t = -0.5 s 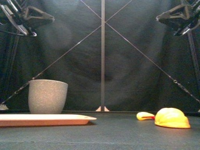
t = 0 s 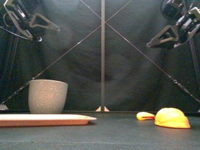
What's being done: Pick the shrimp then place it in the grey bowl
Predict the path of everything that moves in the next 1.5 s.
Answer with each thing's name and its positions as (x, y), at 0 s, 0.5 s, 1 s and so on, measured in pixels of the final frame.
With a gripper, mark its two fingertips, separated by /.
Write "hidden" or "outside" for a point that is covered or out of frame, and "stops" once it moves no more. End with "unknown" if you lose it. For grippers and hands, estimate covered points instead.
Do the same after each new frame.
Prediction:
left gripper: (60, 29)/(59, 31) (60, 30)/(59, 32) (59, 31)/(58, 33) (58, 34)/(57, 36)
right gripper: (147, 45)/(148, 47) (141, 67)/(142, 68) (142, 91)/(140, 91) (146, 109)/(140, 106)

